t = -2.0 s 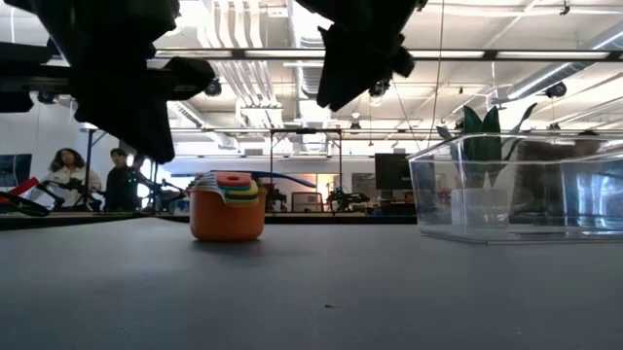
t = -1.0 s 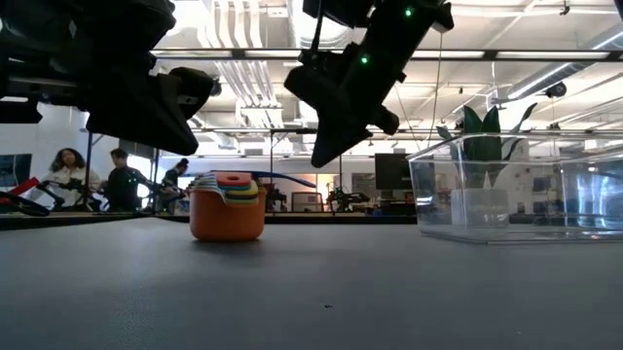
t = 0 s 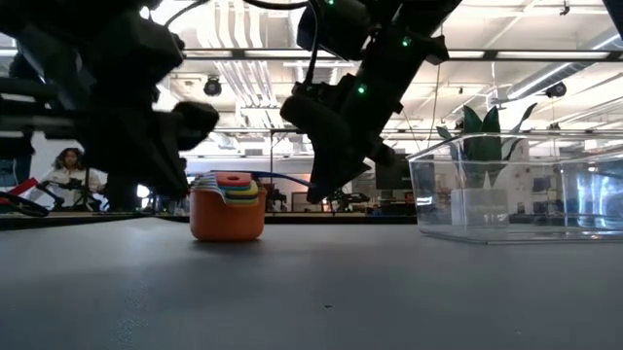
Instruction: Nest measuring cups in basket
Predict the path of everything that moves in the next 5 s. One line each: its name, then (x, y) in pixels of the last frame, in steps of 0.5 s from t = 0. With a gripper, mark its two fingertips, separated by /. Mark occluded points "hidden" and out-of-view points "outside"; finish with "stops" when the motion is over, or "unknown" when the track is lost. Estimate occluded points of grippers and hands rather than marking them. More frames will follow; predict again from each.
stack of colorful measuring cups: (230, 205) (242, 205) (254, 204) (262, 204) (262, 204) (262, 204) (259, 204) (256, 203) (254, 203) (253, 202) (257, 191)
robot's left gripper: (182, 192)/(182, 192) (245, 216)/(245, 216) (286, 202)/(286, 202) (272, 190)/(272, 190) (245, 7)/(245, 7) outside outside outside stops
robot's right gripper: (310, 198)/(310, 198) (309, 200)/(309, 200) (311, 203)/(311, 203) (327, 184)/(327, 184) (302, 108)/(307, 113) (282, 130)/(308, 145) (273, 191)/(306, 194) (272, 223)/(295, 219) (284, 220)/(292, 218) (289, 225)/(298, 222) (291, 207)/(299, 205)

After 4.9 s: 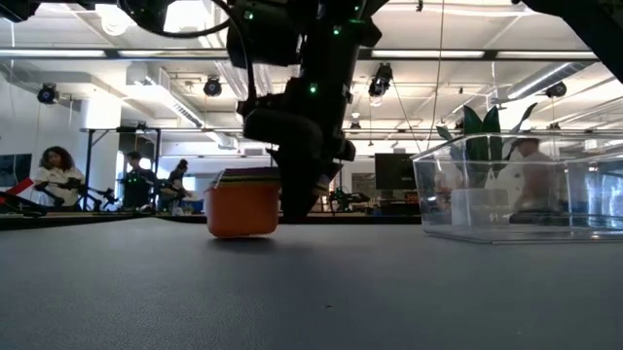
stack of colorful measuring cups: (254, 199) (268, 158) (349, 154) (431, 149) (499, 152) (510, 184) (521, 202) stops
robot's left gripper: outside outside outside outside outside outside outside outside (190, 17)/(190, 17) (192, 43)/(192, 43) (178, 51)/(178, 51)
robot's right gripper: (290, 215)/(299, 213) (304, 170)/(311, 169) (402, 74)/(402, 78) (512, 110)/(508, 112) (541, 166)/(535, 165) (553, 190)/(544, 188) (548, 138)/(536, 143) (476, 20)/(474, 23) outside outside outside

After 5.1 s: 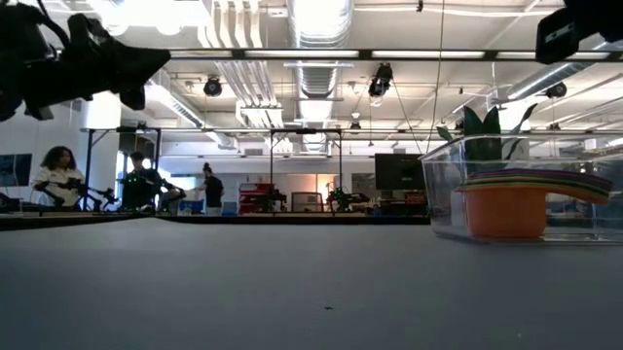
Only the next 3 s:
robot's right gripper: outside (543, 72)/(543, 72) (535, 81)/(535, 81) (530, 88)/(530, 88) stops

